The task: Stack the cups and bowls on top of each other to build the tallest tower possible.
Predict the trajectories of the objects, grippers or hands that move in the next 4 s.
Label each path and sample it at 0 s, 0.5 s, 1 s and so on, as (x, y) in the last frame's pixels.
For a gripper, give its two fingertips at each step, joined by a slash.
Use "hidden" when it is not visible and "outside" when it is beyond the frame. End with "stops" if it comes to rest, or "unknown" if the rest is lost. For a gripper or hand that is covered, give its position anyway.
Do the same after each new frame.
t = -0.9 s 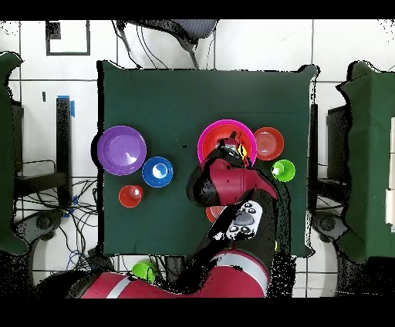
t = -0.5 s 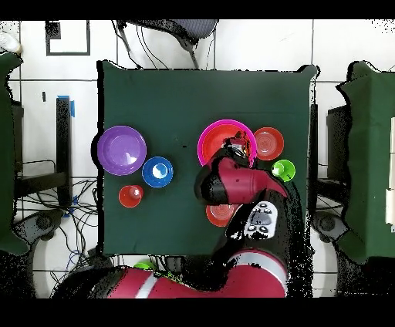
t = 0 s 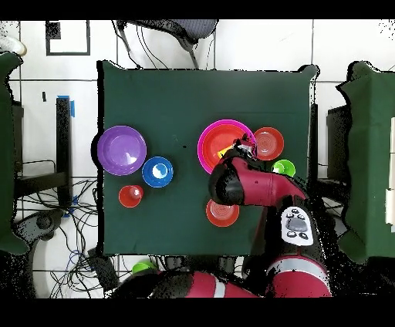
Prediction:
gripper: (241, 150)/(245, 139) (230, 150)/(234, 140) (226, 153)/(230, 142) (221, 157)/(224, 146) (220, 165)/(223, 154) (219, 169)/(222, 158) (219, 170)/(222, 159) (219, 169)/(222, 158) (218, 163)/(220, 152)

